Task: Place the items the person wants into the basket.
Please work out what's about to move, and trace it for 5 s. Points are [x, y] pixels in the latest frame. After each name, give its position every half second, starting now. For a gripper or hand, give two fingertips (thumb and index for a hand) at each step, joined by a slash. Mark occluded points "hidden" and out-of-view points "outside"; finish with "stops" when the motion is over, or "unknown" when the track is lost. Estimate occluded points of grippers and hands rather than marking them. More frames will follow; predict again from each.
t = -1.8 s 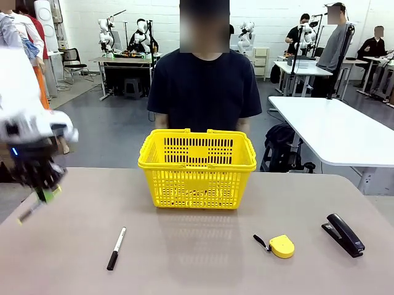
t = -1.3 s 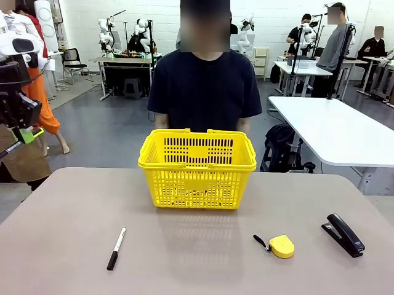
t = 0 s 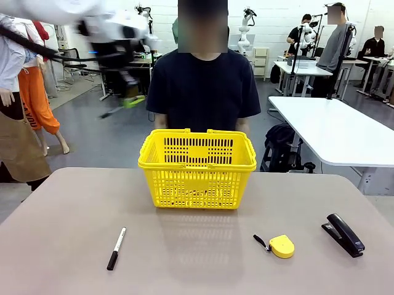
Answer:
black and yellow pen: [122, 108] [188, 112] [193, 137] [193, 157] [192, 173] [191, 179] [191, 186] [190, 200] [190, 203] stops
robot's left gripper: [129, 107]/[127, 105] [194, 112]/[193, 111] [201, 138]/[200, 137] [200, 159]/[199, 157] [198, 175]/[198, 173] [196, 185]/[194, 174] [197, 182]/[195, 171] [198, 175]/[196, 162] [198, 171]/[195, 158] [198, 165]/[194, 152] [192, 147]/[186, 134]

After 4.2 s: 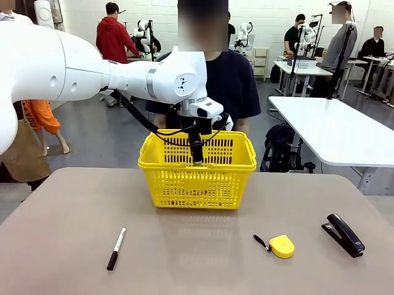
robot's left gripper: [198, 169]/[195, 156] [198, 162]/[193, 149] [170, 129]/[164, 114] [60, 129]/[51, 108] [47, 137]/[35, 115] [50, 137]/[37, 116] [48, 135]/[36, 113] outside outside outside outside

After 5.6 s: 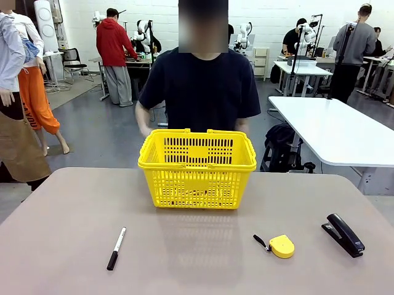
human hand on the left: [156, 138]/[153, 143] [128, 111]/[117, 117] [124, 177]/[118, 200] [123, 176]/[117, 200] [124, 176]/[118, 200] [127, 176]/[121, 199] [131, 176]/[124, 199] [133, 176]/[126, 197] [133, 175]/[125, 197] stops
robot's left gripper: outside outside outside outside [2, 96]/[7, 89] [71, 151]/[46, 139] [107, 190]/[73, 180] [106, 192]/[73, 182] [106, 200]/[73, 190] [124, 237]/[90, 229] [137, 251]/[105, 244]

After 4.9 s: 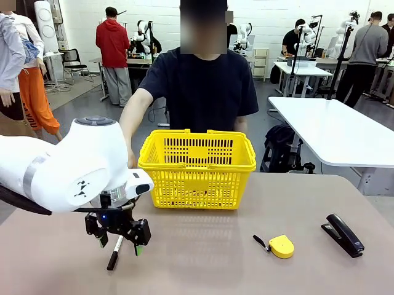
white marker with black cap: [117, 248] [117, 248] [117, 248] [117, 248] [117, 248] [102, 232] [83, 211] [57, 176] [19, 120] [24, 121] [52, 109]
human hand on the left: [132, 174]/[124, 196] [130, 171]/[123, 186] outside outside outside outside outside outside outside outside outside
robot's left gripper: [138, 251]/[106, 244] [129, 252]/[98, 247] [130, 252]/[98, 248] [124, 257]/[105, 255] [123, 254]/[112, 253] [121, 252]/[117, 251] [116, 243]/[112, 242] [28, 170]/[23, 168] [16, 128]/[10, 126] [15, 130]/[9, 128] [33, 121]/[28, 119]

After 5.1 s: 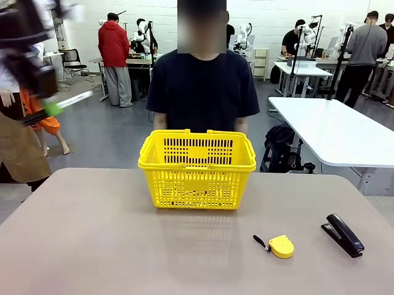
white marker with black cap: [58, 107] [155, 116] [192, 130] [190, 140] [189, 151] [192, 158] [195, 186] [196, 200] stops
robot's left gripper: [58, 112]/[54, 110] [164, 117]/[163, 116] [191, 134]/[189, 131] [187, 142]/[186, 140] [188, 154]/[186, 152] [191, 162]/[188, 160] [194, 164]/[186, 157] [198, 162]/[184, 150] [202, 152]/[187, 141] [174, 115]/[154, 103] [81, 135]/[63, 120]

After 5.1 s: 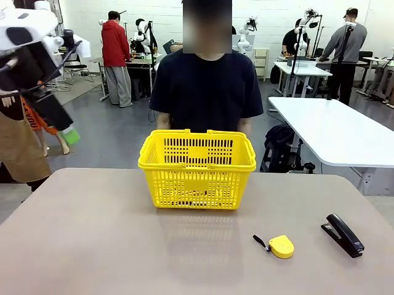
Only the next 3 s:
robot's left gripper: [72, 141]/[55, 125] [61, 149]/[44, 133] [61, 148]/[44, 132] [16, 117]/[21, 105] outside outside outside

